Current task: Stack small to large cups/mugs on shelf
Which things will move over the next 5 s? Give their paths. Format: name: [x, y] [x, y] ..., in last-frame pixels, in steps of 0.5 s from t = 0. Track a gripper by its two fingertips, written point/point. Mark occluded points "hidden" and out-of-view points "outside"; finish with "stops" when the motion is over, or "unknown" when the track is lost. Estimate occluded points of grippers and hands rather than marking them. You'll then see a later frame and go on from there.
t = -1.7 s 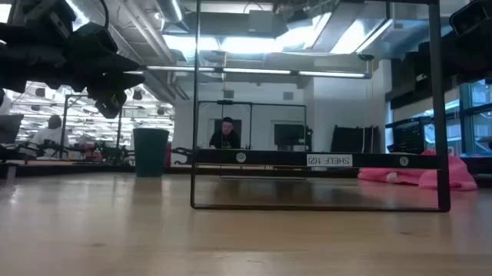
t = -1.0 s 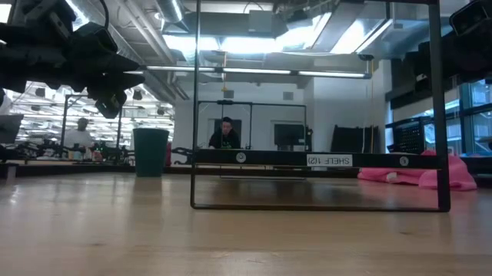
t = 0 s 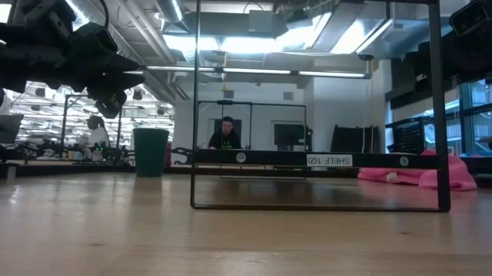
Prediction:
robot's left gripper: [143, 79]/[137, 69] [143, 79]/[137, 69] [143, 79]/[137, 69] [146, 80]/[141, 70] [148, 74]/[146, 61] [151, 70]/[149, 57] [157, 67]/[156, 55] [170, 14]/[168, 1] [117, 26]/[116, 16] outside outside

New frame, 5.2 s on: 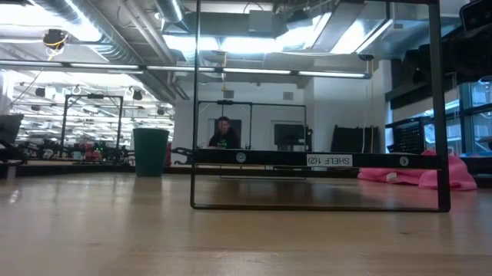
red mug with white handle: hidden hidden hidden hidden hidden [4, 80] [40, 74] [120, 57] [207, 63] [259, 83] [266, 97]
robot's left gripper: outside outside outside outside outside outside [3, 71]/[3, 71] [107, 54]/[107, 53] [189, 53]/[190, 53] [246, 75]/[246, 74] [250, 101]/[251, 100]

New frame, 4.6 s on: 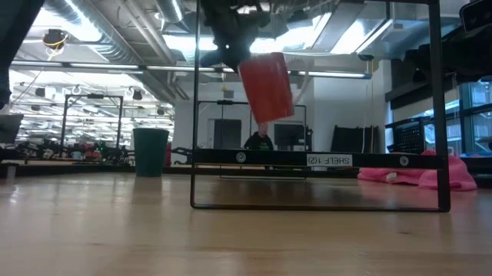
red mug with white handle: [268, 87] [266, 100] [265, 112] [265, 118] [265, 120] [265, 122] stops
robot's left gripper: [249, 80]/[250, 80] [249, 101]/[250, 100] [246, 102]/[247, 102] [251, 109]/[251, 109] [249, 110]/[250, 109] [247, 110]/[248, 110] [248, 110]/[250, 109] [249, 109]/[252, 108] [248, 107]/[252, 106] [235, 78]/[238, 76] [233, 63]/[236, 61]
robot's right gripper: [418, 57]/[407, 61] [418, 58]/[407, 61] [402, 26]/[397, 29] [401, 25]/[396, 29] [388, 31]/[385, 36] [362, 21]/[363, 24] [338, 44]/[342, 49] [333, 43]/[336, 49] [333, 43]/[337, 49] [331, 40]/[335, 46] [325, 29]/[329, 36]

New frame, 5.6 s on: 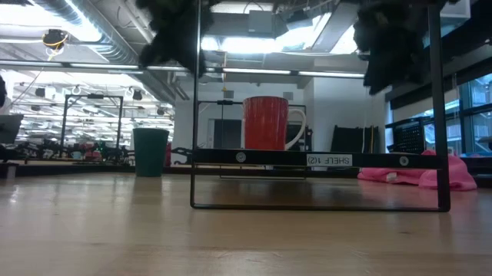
black metal shelf: [317, 123] [317, 123] [317, 123] [297, 123] [281, 123] stops
robot's left gripper: [200, 77]/[203, 73] [170, 99]/[175, 94] [165, 104]/[169, 100] [164, 105]/[168, 101] [173, 97]/[177, 92] [174, 78]/[177, 75] [158, 59]/[161, 57] [148, 70]/[151, 69] [144, 102]/[146, 101] [148, 119]/[153, 119] [148, 126]/[153, 126]
robot's right gripper: [365, 92]/[369, 99] [374, 149]/[380, 156] [364, 182]/[371, 189] [346, 173]/[353, 182] [338, 164]/[344, 171] [314, 62]/[316, 68] [314, 43]/[317, 48] [322, 58]/[325, 63] [325, 64]/[330, 68] stops

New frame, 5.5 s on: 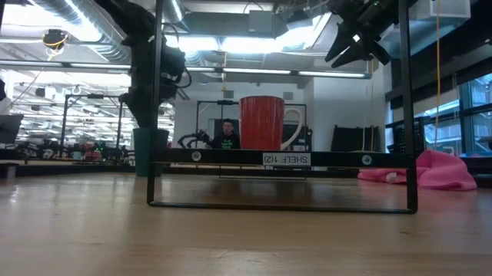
dark green cup: [151, 152] [152, 152] [155, 152] [163, 130] [174, 94] [208, 75] [240, 83] [261, 94] [264, 102] [260, 108] [255, 117]
robot's left gripper: [145, 130]/[149, 129] [144, 136]/[148, 136] [150, 135]/[150, 135] [152, 126]/[152, 126] [163, 81]/[163, 81] [189, 61]/[189, 61] [229, 71]/[229, 71] [239, 82]/[239, 82] [240, 92]/[240, 92] [239, 95]/[240, 94] [236, 96]/[239, 94]
robot's right gripper: [326, 65]/[331, 70] [326, 65]/[331, 70] [326, 65]/[331, 70] [329, 69]/[334, 73] [345, 85]/[350, 88] [352, 91]/[358, 94] [355, 93]/[361, 96] stops

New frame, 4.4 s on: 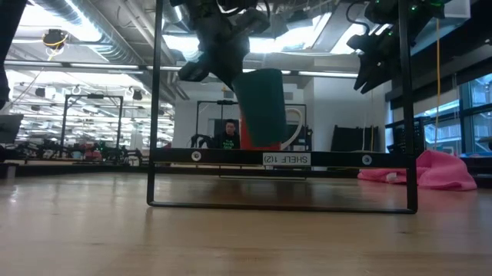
dark green cup: [261, 107] [256, 116] [260, 117] [264, 117] stops
robot's left gripper: [240, 95]/[240, 94] [237, 96]/[239, 94] [237, 96]/[243, 92] [242, 95]/[247, 91] [231, 68]/[235, 64] [234, 54]/[238, 50] [221, 44]/[224, 40] [210, 15]/[211, 10] stops
robot's right gripper: [355, 93]/[361, 96] [355, 93]/[361, 96] [355, 93]/[361, 96] [355, 93]/[361, 96] [361, 61]/[361, 69] [440, 70]/[439, 78] [469, 58]/[477, 65] outside outside outside outside

